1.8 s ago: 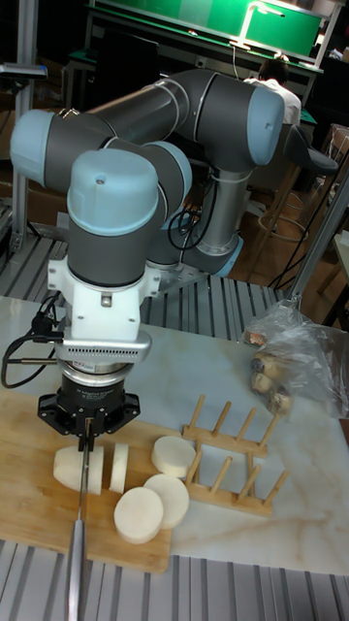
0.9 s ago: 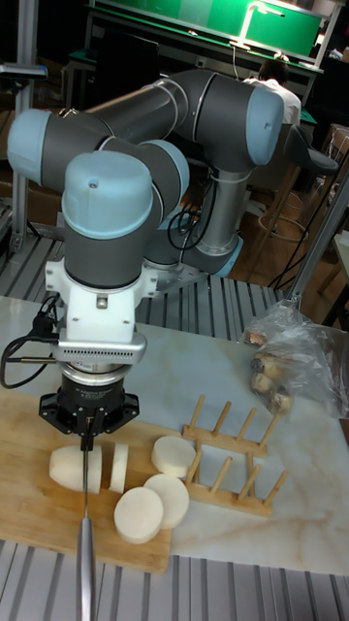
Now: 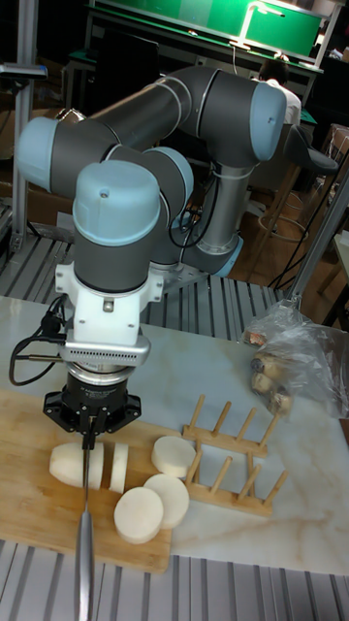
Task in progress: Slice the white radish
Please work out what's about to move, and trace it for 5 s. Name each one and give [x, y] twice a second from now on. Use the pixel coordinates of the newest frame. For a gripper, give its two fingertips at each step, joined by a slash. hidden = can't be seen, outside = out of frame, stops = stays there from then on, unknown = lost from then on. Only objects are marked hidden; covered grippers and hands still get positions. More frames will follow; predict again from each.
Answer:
steel knife: [86, 521] [86, 515] [88, 511] [87, 513] [85, 516] [86, 519] [88, 517] [88, 514] [85, 513] [81, 514] [84, 515]
white radish tapered chunk: [77, 466] [62, 470] [64, 465] stops
white radish slice: [95, 466] [97, 464] [99, 464] [101, 465] stops
black two-finger gripper: [85, 449]/[92, 450] [86, 447]/[93, 448] [89, 442]/[95, 443] [88, 443]/[95, 444] [86, 445]/[93, 446] [87, 448]/[94, 448] [89, 445]/[96, 446] [89, 442]/[96, 443] [88, 446]/[95, 446] [88, 458]/[95, 458] [89, 467]/[97, 468]

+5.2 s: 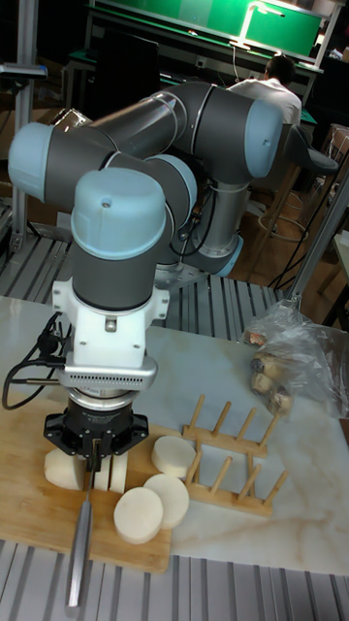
steel knife: [85, 516] [87, 517] [88, 518] [88, 514] [88, 510] [88, 511] [88, 511] [87, 501] [86, 488] [82, 483] [76, 476]
black two-finger gripper: [89, 471]/[98, 471] [87, 480]/[95, 480] [86, 489]/[93, 489] [85, 483]/[92, 484] [85, 477]/[92, 478] [85, 479]/[92, 480] [85, 481]/[92, 481] [85, 469]/[92, 469] [85, 454]/[92, 455] [79, 449]/[87, 449] [73, 443]/[81, 443]

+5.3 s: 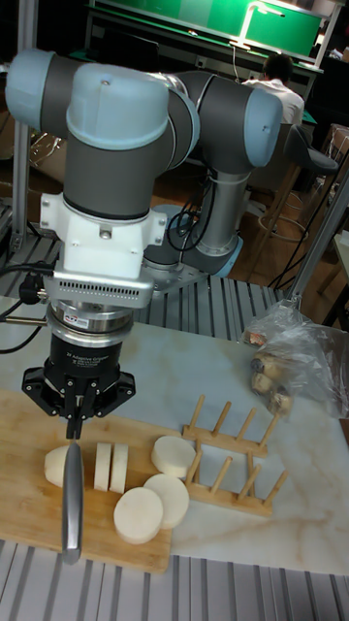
steel knife: [73, 472] [65, 483] [57, 494] [58, 496] [58, 498] [57, 500] [58, 503] [61, 506] [64, 510] [68, 511] [72, 510]
white radish tapered chunk: [64, 467] [64, 467] [64, 467] [65, 466] [65, 465] [65, 465] [65, 465] [66, 465] [66, 466] [68, 465] [71, 462]
white radish slice: [75, 467] [75, 467] [75, 467] [75, 466] [75, 465] [75, 465] [75, 465] [76, 465] [76, 466] [78, 465] [81, 462]
black two-finger gripper: [69, 439]/[77, 439] [62, 449]/[70, 450] [55, 460]/[62, 461] [56, 462]/[64, 462] [57, 464]/[65, 464] [56, 466]/[64, 466] [57, 468]/[65, 468] [59, 472]/[67, 472] [61, 475]/[69, 475] [63, 475]/[71, 475] [66, 475]/[74, 474]

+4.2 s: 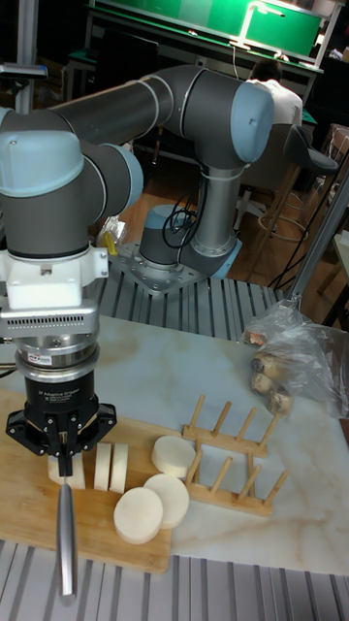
steel knife: [65, 511] [69, 510] [73, 510] [74, 506] [73, 500] [72, 494] [73, 498] [76, 509] [77, 520] [75, 530] [75, 532]
white radish tapered chunk: [67, 466] [69, 464] [72, 461] [72, 457] [70, 452] [68, 447] [68, 449] [69, 456] [69, 461] [68, 464] [68, 464]
white radish slice: [76, 466] [79, 464] [82, 461] [82, 457] [80, 452] [78, 447] [78, 449] [79, 456] [79, 461] [78, 464] [78, 464]
black two-finger gripper: [62, 476]/[69, 476] [65, 475]/[72, 475] [68, 474]/[75, 474] [68, 472]/[75, 471] [67, 468]/[74, 468] [65, 464]/[73, 464] [65, 466]/[75, 465] [66, 470]/[80, 468] [65, 472]/[80, 470] [63, 472]/[78, 469] [62, 476]/[73, 474]

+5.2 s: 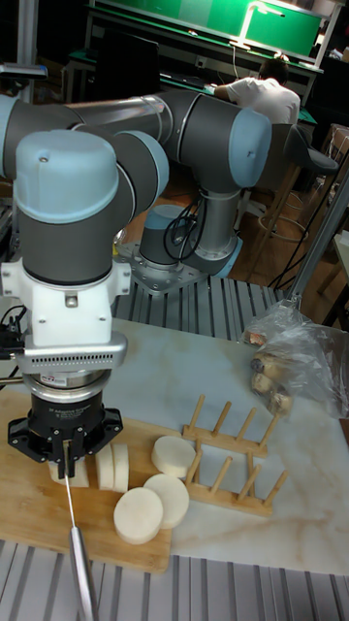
steel knife: [75, 532] [76, 531] [77, 530] [76, 531] [74, 531] [73, 530] [73, 527] [73, 524] [74, 520] [75, 518] [75, 516]
black two-finger gripper: [62, 479]/[71, 477] [65, 474]/[74, 473] [68, 469]/[76, 468] [65, 462]/[74, 461] [61, 455]/[73, 454] [61, 447]/[72, 447] [63, 439]/[72, 439] [64, 435]/[71, 435] [63, 433]/[71, 433] stops

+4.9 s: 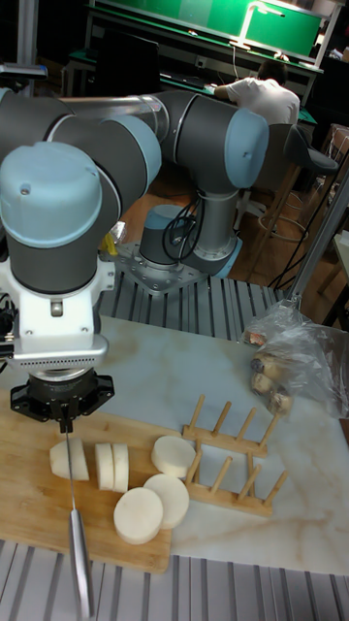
steel knife: [75, 516] [76, 513] [76, 510] [76, 508] [76, 506] [76, 505] [77, 505] [77, 505] [78, 505] [69, 523] [65, 526]
white radish tapered chunk: [69, 459] [69, 458] [69, 457] [69, 456] [70, 455] [70, 454] [70, 454] [70, 454] [70, 455] [42, 481] [29, 482]
white radish slice: [79, 459] [79, 458] [79, 457] [79, 456] [79, 455] [80, 453] [81, 453] [81, 453] [82, 453] [75, 479] [73, 475]
black two-finger gripper: [63, 433]/[70, 432] [62, 432]/[69, 432] [62, 431]/[69, 431] [62, 431]/[69, 430] [62, 430]/[69, 430] [62, 430]/[69, 429] [63, 431]/[70, 431] [64, 433]/[71, 432] [65, 434]/[71, 433] [56, 450]/[62, 450] [52, 452]/[59, 451]

